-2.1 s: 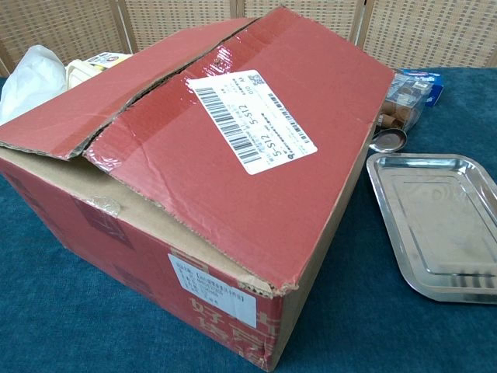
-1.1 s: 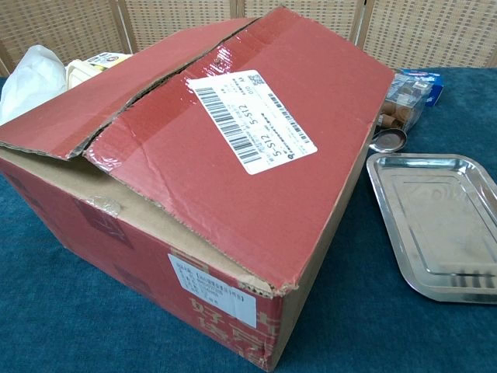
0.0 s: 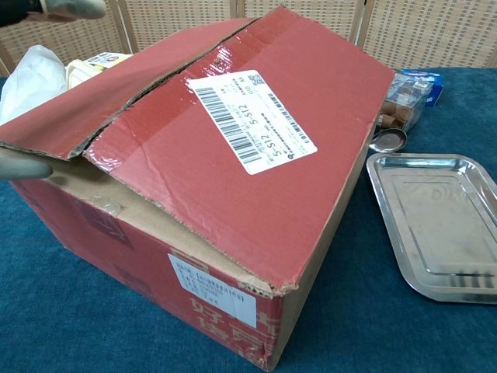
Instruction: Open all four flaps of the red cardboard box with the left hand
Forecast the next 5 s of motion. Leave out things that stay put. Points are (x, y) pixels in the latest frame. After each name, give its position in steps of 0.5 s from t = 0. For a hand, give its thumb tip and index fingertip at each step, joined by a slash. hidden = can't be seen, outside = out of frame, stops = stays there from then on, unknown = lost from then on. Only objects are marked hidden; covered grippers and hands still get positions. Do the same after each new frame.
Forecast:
five-fingered robot hand: (50, 170)/(102, 9) (38, 129)/(86, 4) (5, 76)/(47, 0) outside outside outside (38, 78)/(78, 14) (85, 90)/(125, 42) (113, 90)/(140, 58) (140, 113)/(167, 78) (164, 111)/(201, 71)

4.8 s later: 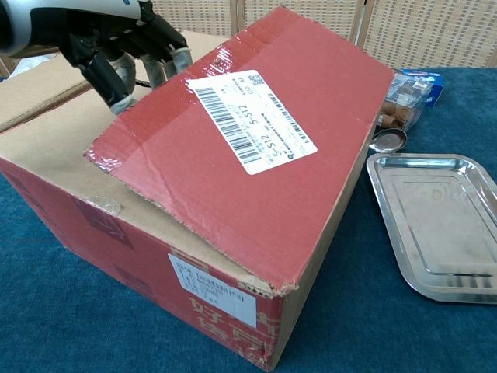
five-fingered robot hand: (154, 127)/(187, 88) (180, 88)/(221, 45) outside outside (283, 83)/(345, 0) (353, 110)/(422, 0) (352, 142)/(437, 35) (291, 133)/(376, 26) (235, 116)/(308, 5) (209, 113)/(270, 5) (206, 82)/(260, 0)

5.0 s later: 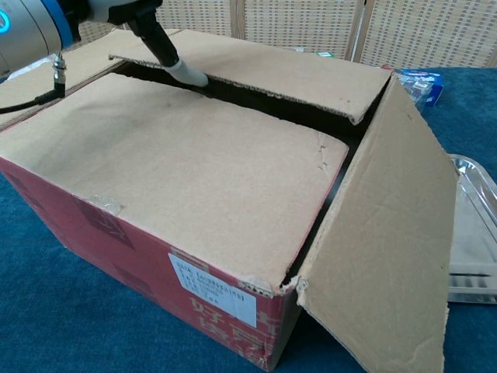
five-fingered robot hand: (206, 82)/(260, 0) (205, 16)/(252, 0) outside outside outside outside outside (196, 25)/(217, 0) (172, 76)/(193, 47) (180, 76)/(194, 49) (191, 85)/(196, 67)

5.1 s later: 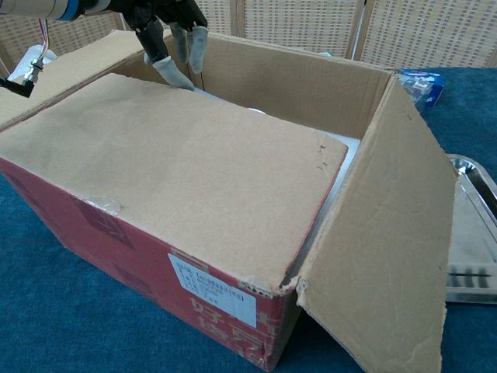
five-fingered robot hand: (193, 89)/(196, 72) (241, 41)/(203, 72) (244, 58)/(202, 92) (238, 71)/(197, 101) (229, 71)/(189, 98) (220, 37)/(183, 69) (211, 0)/(175, 35) outside outside outside outside

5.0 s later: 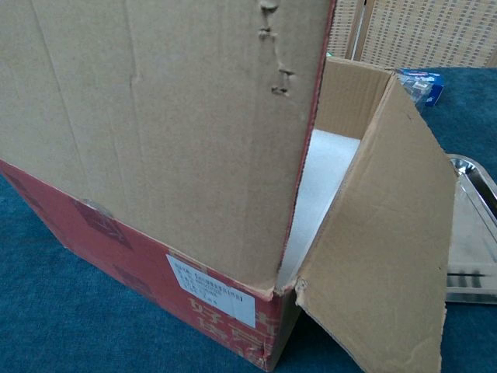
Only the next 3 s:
five-fingered robot hand: outside outside (14, 92)/(0, 97) (21, 129)/(1, 122) (57, 83)/(3, 84) outside outside

